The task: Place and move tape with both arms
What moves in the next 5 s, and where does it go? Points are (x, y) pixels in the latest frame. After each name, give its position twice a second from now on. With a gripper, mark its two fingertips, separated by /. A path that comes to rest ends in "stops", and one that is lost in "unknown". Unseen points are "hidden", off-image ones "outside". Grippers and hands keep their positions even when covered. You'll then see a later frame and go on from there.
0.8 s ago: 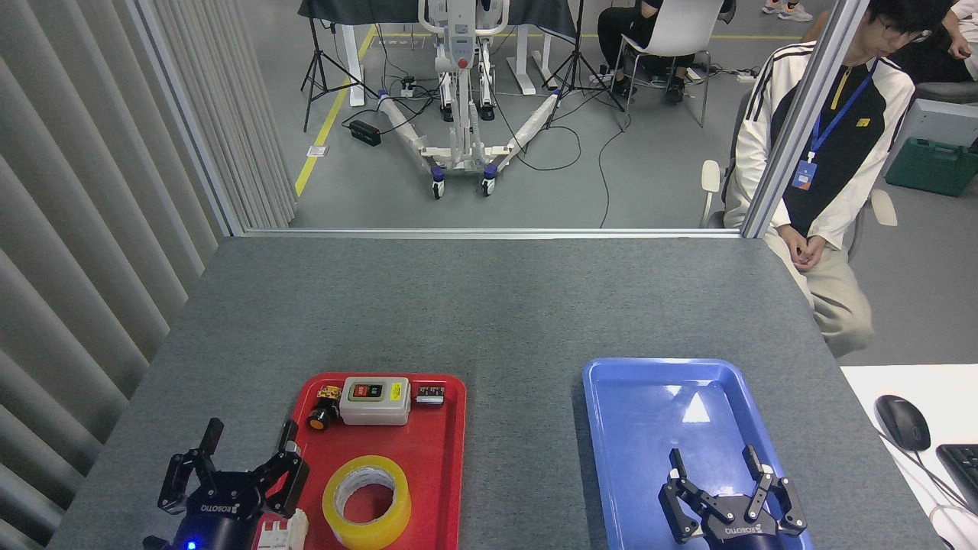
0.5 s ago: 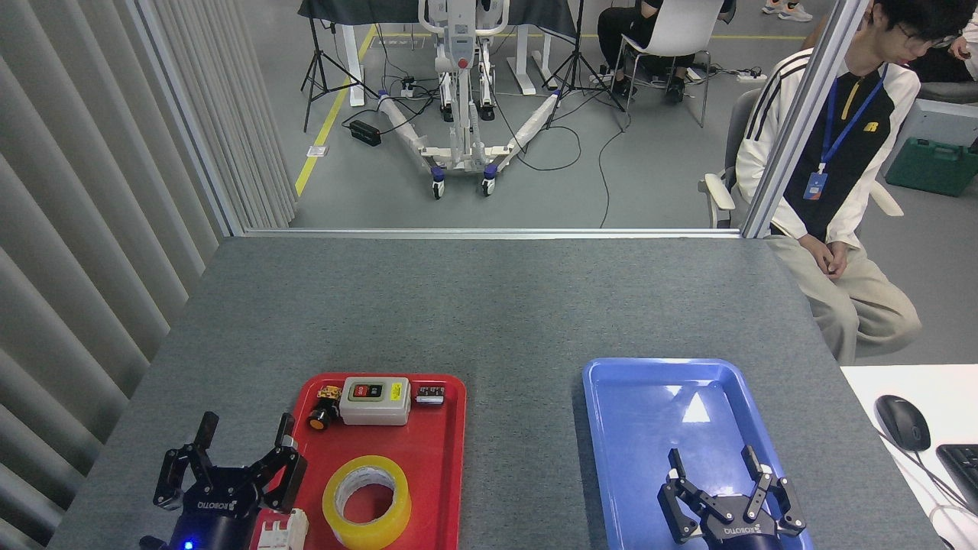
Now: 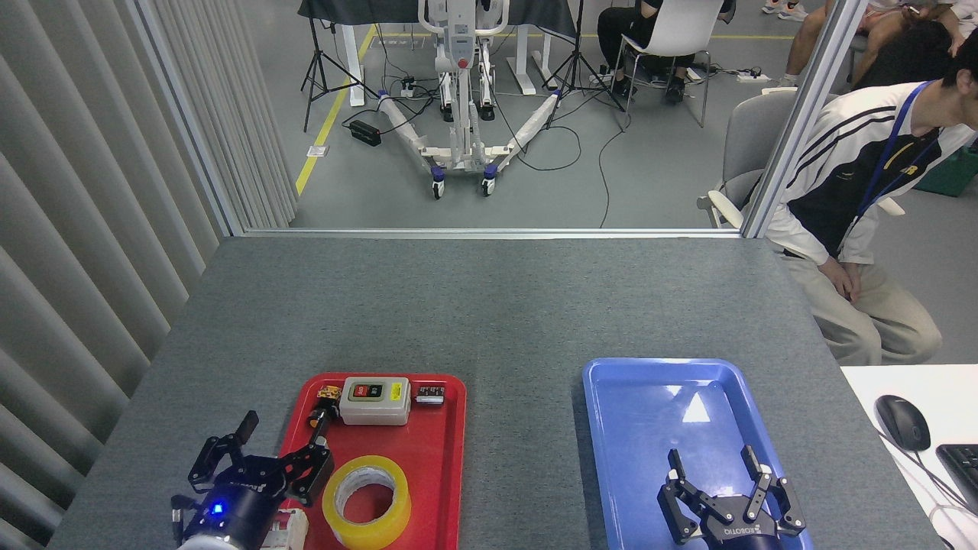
yellow tape roll: (367, 501) (367, 501) (367, 501) (366, 498) (393, 483) (513, 464) (540, 475) (546, 481) (553, 493) (557, 510) (588, 497)
robot's left gripper: (256, 412)/(320, 418) (284, 435)/(334, 465) (318, 433)/(354, 475) (336, 462)/(351, 478) (356, 450)/(356, 450) (506, 453)/(506, 453) (527, 459)/(527, 459) (535, 466)/(535, 466) (541, 478)/(541, 478) (523, 481)/(544, 496) (402, 418)/(415, 421)
robot's right gripper: (742, 446)/(674, 451) (742, 447)/(674, 451) (742, 448)/(674, 452) (740, 448)/(672, 454) (739, 449)/(671, 454) (730, 445)/(663, 461) (678, 485)/(631, 535) (602, 502)/outside (568, 510)/outside (528, 543)/(528, 543) (532, 534)/(532, 534)

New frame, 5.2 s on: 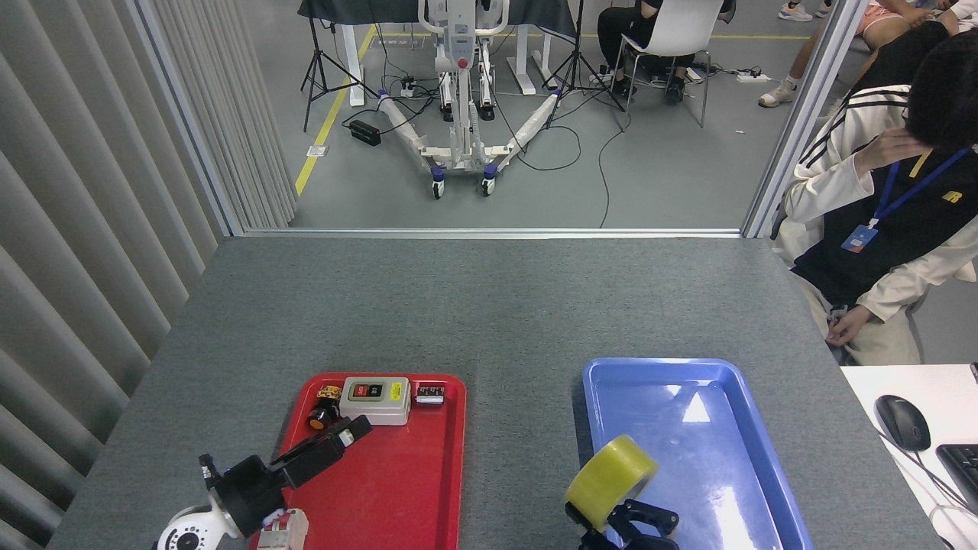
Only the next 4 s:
yellow tape roll: (611, 481) (706, 449) (734, 465) (720, 471) (701, 469) stops
robot's left gripper: (352, 422)/(366, 421) (252, 432)/(312, 434) (233, 423)/(296, 415) (224, 408)/(289, 404) (235, 405)/(299, 407) (239, 408)/(303, 409) (242, 414)/(305, 414) (241, 414)/(304, 415) (248, 420)/(310, 423)
robot's right gripper: (575, 496)/(575, 496) (668, 458)/(668, 458) (697, 473)/(696, 473) (725, 459)/(663, 462) (748, 422)/(682, 424) (769, 426)/(699, 425) stops

